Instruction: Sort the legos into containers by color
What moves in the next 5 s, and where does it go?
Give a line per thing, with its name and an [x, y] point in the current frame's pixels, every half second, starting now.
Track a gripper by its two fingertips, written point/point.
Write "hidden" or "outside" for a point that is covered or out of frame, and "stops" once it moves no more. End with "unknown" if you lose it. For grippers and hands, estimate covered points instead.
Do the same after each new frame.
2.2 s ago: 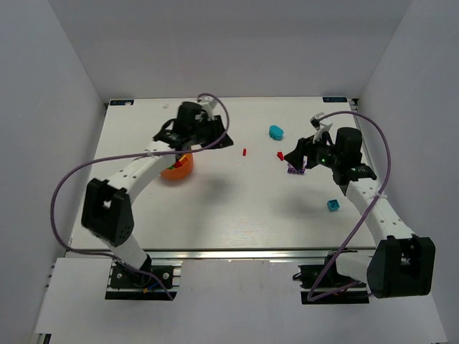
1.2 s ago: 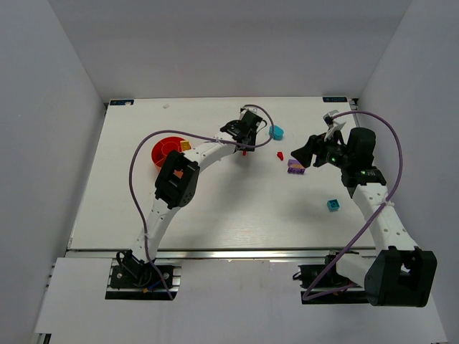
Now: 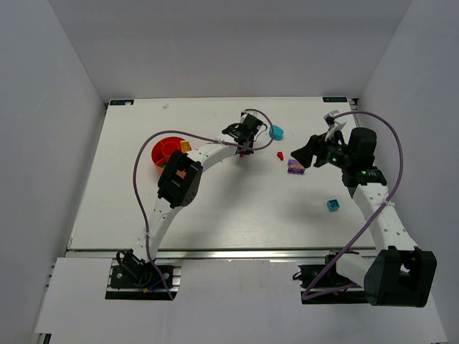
small red wedge lego: [280, 156] [280, 156] [280, 156] [280, 156] [280, 156] [280, 156] [280, 156] [280, 156] [277, 157] [266, 162] [243, 174]
robot's left gripper: [242, 150]/[244, 150] [241, 141]/[242, 141] [182, 127]/[184, 127] [154, 144]/[156, 143] [149, 145]/[160, 141] [157, 134]/[160, 133] [161, 163]/[177, 165] [158, 160]/[175, 163] [173, 165]/[187, 168] [196, 169]/[205, 168] [230, 169]/[239, 166]
robot's right gripper: [292, 152]/[303, 147] [294, 152]/[306, 147] [293, 153]/[303, 148] [292, 154]/[302, 149] [291, 155]/[302, 149] [289, 150]/[296, 146] [278, 152]/[288, 147] [279, 156]/[285, 153] [280, 158]/[283, 156] [268, 162]/[269, 160] [244, 178]/[244, 175]

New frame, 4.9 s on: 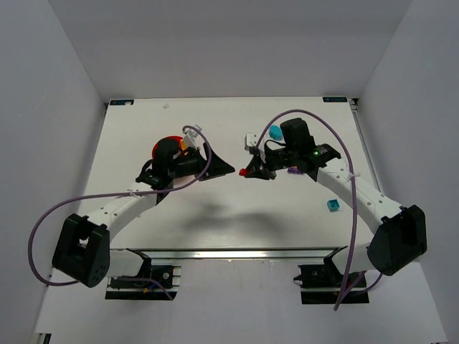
small red wedge lego: [243, 172] [243, 175] [243, 175] [240, 168] [234, 154] [207, 138] hidden [157, 147] hidden hidden hidden
robot's left gripper: [225, 172]/[234, 168] [240, 174]/[248, 171] [243, 173]/[248, 171] [245, 173]/[248, 172] [236, 161]/[239, 160] [167, 136]/[171, 135] [149, 146]/[153, 145] [150, 145]/[155, 144] [149, 146]/[160, 143] [157, 132]/[168, 132] [172, 161]/[187, 167]
robot's right gripper: [244, 175]/[244, 171] [242, 178]/[243, 175] [244, 177]/[245, 173] [245, 176]/[246, 173] [245, 181]/[249, 164] [269, 166]/[269, 166] [273, 164]/[273, 164] [276, 163]/[276, 163] [277, 164]/[280, 161] [282, 159]/[297, 146] [293, 155]/[303, 140]

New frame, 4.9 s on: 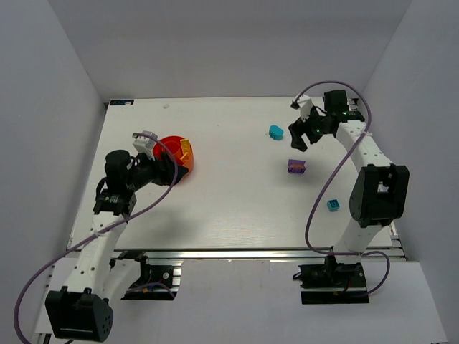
square teal lego: [333, 205] [333, 205] [333, 205] [333, 205] hidden hidden [301, 169] [228, 131] [182, 121] [179, 125] [183, 126]
robot's left gripper: [173, 164]/[187, 168] [172, 160]/[187, 166] [173, 160]/[188, 167] [171, 161]/[187, 168] [169, 162]/[185, 168] [168, 161]/[184, 167] [161, 159]/[179, 163] [143, 158]/[164, 159] [137, 158]/[159, 157] [153, 143]/[172, 138] [164, 124]/[180, 117]
robot's right gripper: [291, 146]/[304, 132] [297, 170]/[298, 151] [319, 178]/[321, 159] [340, 204]/[336, 183] [337, 211]/[332, 192] [334, 207]/[333, 200] [293, 166]/[293, 158] [211, 124]/[214, 119] [175, 125]/[178, 120] [176, 131]/[178, 124] [181, 130]/[181, 121]

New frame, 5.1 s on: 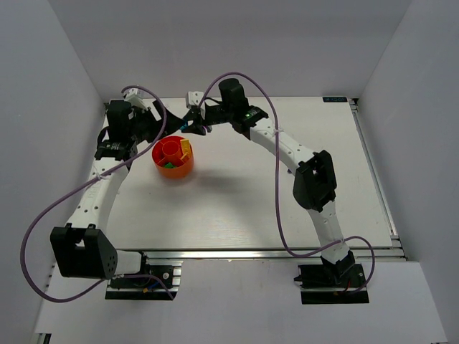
square teal lego: [184, 126] hidden [177, 132] [167, 123] [167, 130] [169, 136] hidden hidden hidden hidden hidden
rounded teal lego: hidden hidden [276, 133] hidden [276, 133] [276, 133] [276, 133] [276, 133] [276, 133] [276, 133] [268, 142]
robot's left gripper: [168, 128]/[183, 121] [173, 132]/[186, 126] [179, 131]/[183, 128] [164, 119]/[169, 117] [165, 127]/[171, 125] [167, 134]/[173, 133] [166, 138]/[175, 136] [169, 120]/[169, 120] [173, 142]/[186, 146] [172, 139]/[186, 144] [183, 142]/[194, 146]
robot's right gripper: [181, 131]/[181, 122] [181, 134]/[180, 125] [180, 144]/[179, 126] [223, 131]/[223, 131] [251, 151]/[251, 151] [264, 146]/[264, 145] [267, 148]/[270, 142] [272, 132]/[284, 121] [273, 124]/[288, 118] [271, 135]/[283, 129] [273, 137]/[280, 132]

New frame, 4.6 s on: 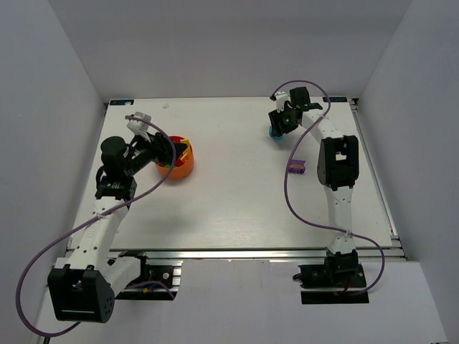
rounded teal lego: [276, 133] [264, 146] [253, 158] [249, 158] [252, 156] hidden hidden hidden [174, 134] stops
robot's left gripper: [173, 139]/[186, 144] [195, 142]/[204, 143] [232, 148]/[240, 146] [246, 155]/[254, 152] [247, 156]/[253, 155] [240, 148]/[247, 147] [178, 124]/[187, 128] [160, 118]/[169, 123] [166, 124]/[172, 131] [169, 129]/[174, 135] [168, 131]/[173, 137]
robot's right gripper: [273, 135]/[282, 131] [271, 146]/[277, 141] [254, 163]/[255, 152] [250, 164]/[252, 153] [253, 161]/[257, 150] [255, 164]/[264, 144] [265, 164]/[276, 146] [269, 163]/[280, 146] [274, 162]/[284, 146] [278, 161]/[288, 146] [279, 161]/[290, 146]

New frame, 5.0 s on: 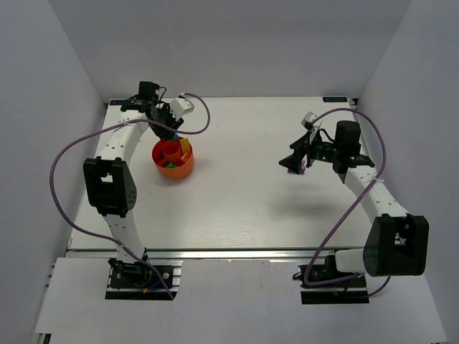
robot's left gripper: [168, 131]/[173, 137] [167, 132]/[172, 138] [165, 132]/[169, 139] [163, 132]/[168, 138] [163, 134]/[168, 141] [159, 129]/[169, 142] [169, 111]/[176, 114] [195, 155]/[204, 153] [198, 156]/[203, 157] [194, 156]/[202, 160] [196, 158]/[203, 161]
robot's right gripper: [279, 161]/[290, 146] [280, 162]/[290, 147] [280, 162]/[290, 147] [280, 163]/[290, 148] [280, 162]/[291, 148] [281, 162]/[291, 148] [289, 151]/[302, 138] [298, 169]/[304, 149] [297, 175]/[298, 154] [296, 169]/[297, 150] [294, 173]/[294, 156]

